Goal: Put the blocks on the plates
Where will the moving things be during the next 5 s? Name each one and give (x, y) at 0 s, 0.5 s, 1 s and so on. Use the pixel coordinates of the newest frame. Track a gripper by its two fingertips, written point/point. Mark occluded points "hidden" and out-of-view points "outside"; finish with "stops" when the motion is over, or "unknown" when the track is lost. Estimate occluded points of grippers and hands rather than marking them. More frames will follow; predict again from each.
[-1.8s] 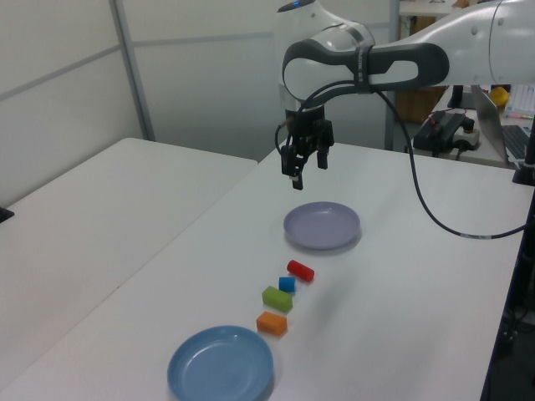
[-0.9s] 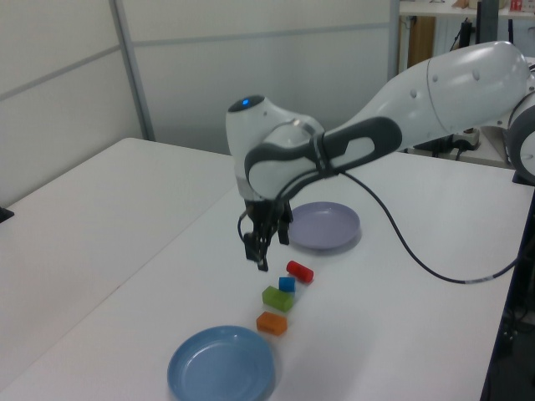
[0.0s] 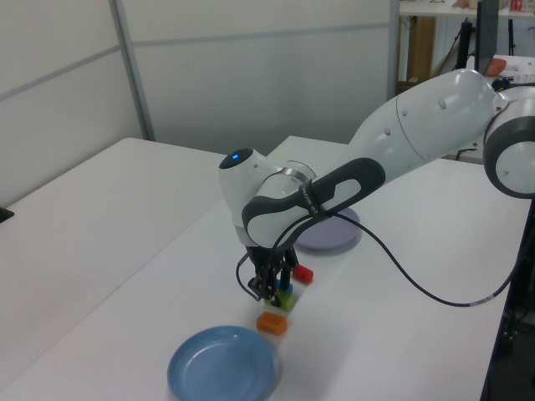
green block: (280, 300) (281, 297) (279, 290) (265, 308) (244, 343) (235, 350) stops
orange block: (272, 323) (272, 323) (272, 323) (272, 323) (272, 323) (272, 323) (272, 323) (272, 321) (270, 310) (245, 319) (225, 349)
blue cube: (284, 287) (284, 277) (285, 275) (285, 275) (284, 276) (284, 276) (284, 276) hidden hidden hidden hidden
gripper: (287, 292)/(277, 305) (290, 286)/(275, 305) (287, 291)/(280, 301) (266, 287)/(259, 298) (246, 339)/(241, 352) (247, 315)/(233, 341) (275, 289)/(259, 321) (286, 305)/(275, 329) (283, 306)/(277, 318) (257, 311)/(252, 323) (234, 349)/(228, 363)

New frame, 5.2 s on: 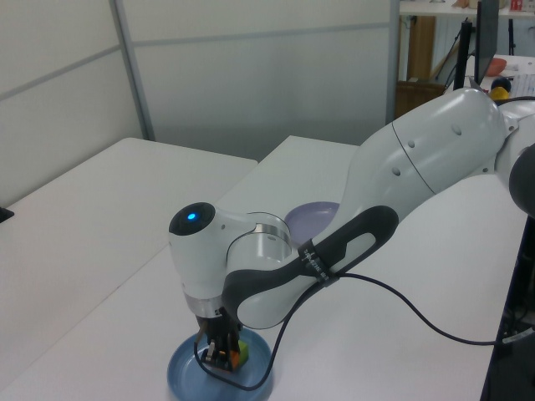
blue cube: hidden (284, 276) (284, 276) (284, 276) (284, 275) (285, 273) (285, 268) (293, 245) (310, 221) (312, 224) (309, 226)
red cylinder: hidden (301, 271) (301, 271) (301, 271) (300, 271) (311, 266) (326, 259) stops
gripper: (234, 353)/(227, 368) (234, 306)/(217, 334) (277, 253)/(254, 279) (298, 255)/(275, 278) (297, 260)/(278, 280) (291, 263)/(278, 276) (291, 270)/(281, 280) (295, 241)/(284, 250) (318, 219)/(307, 226) (321, 221)/(305, 232) (335, 218)/(315, 237)

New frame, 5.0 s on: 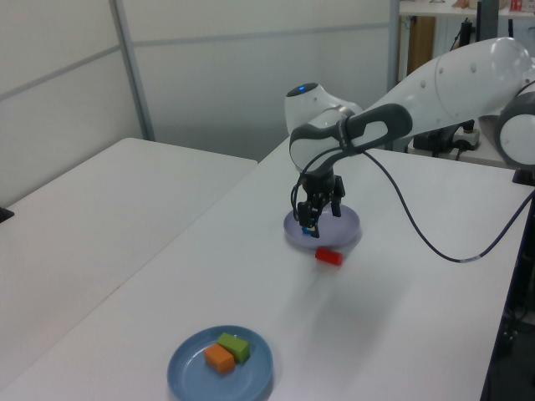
blue cube: (308, 226) (308, 226) (308, 226) (308, 226) (308, 226) (308, 226) (308, 226) (308, 219) stops
red cylinder: (329, 256) (329, 256) (329, 256) (329, 256) (321, 257) (316, 234) (316, 220) (318, 225) stops
gripper: (336, 217)/(316, 237) (358, 237)/(341, 258) (349, 254)/(338, 268) (343, 257)/(334, 268) (335, 261)/(329, 269) (328, 240)/(322, 247) (329, 226)/(322, 233) (331, 224)/(319, 236) (323, 216)/(303, 235) (293, 220)/(270, 241) (296, 182)/(270, 203)

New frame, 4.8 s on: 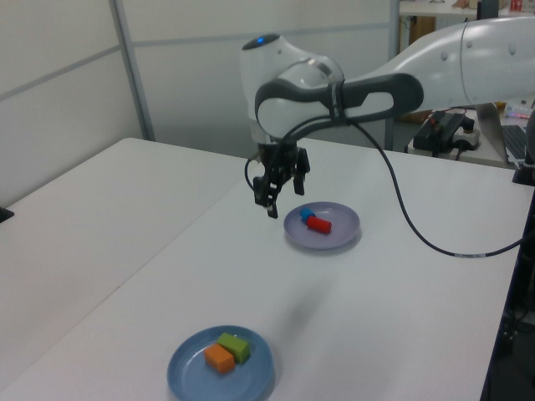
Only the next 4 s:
gripper: (299, 195)/(275, 216) (290, 179)/(265, 200) (297, 170)/(270, 190) (317, 152)/(289, 170) (320, 150)/(292, 169) stops

